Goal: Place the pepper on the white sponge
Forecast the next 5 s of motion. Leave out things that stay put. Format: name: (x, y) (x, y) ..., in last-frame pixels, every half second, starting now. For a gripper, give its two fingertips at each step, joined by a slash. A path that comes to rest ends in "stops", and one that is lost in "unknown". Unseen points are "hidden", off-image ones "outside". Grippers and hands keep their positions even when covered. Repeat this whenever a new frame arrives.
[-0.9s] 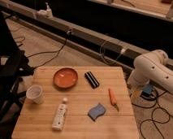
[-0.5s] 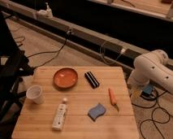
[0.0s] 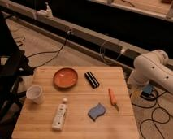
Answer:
orange pepper with green stem: (113, 98) (113, 98) (113, 98) (113, 98) (113, 98) (113, 98) (113, 98) (113, 98) (113, 98) (114, 98) (112, 94)
robot's right gripper: (133, 99)/(129, 83) (133, 99)/(129, 83) (133, 99)/(129, 83) (134, 98)/(129, 82) (127, 100)/(116, 86) (121, 101)/(109, 89) (127, 102)/(113, 91) (122, 100)/(109, 90) (119, 103)/(108, 93) (116, 101)/(111, 96) (113, 94)/(112, 93)

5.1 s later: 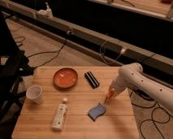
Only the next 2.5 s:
orange pepper with green stem: (111, 93) (103, 94) (102, 94) (101, 98) (96, 106) (95, 112)
robot's right gripper: (112, 94)/(111, 93) (105, 94)/(104, 93) (103, 94)/(102, 93) (103, 99)/(102, 98) (97, 108)/(94, 105) (102, 118)/(92, 104)

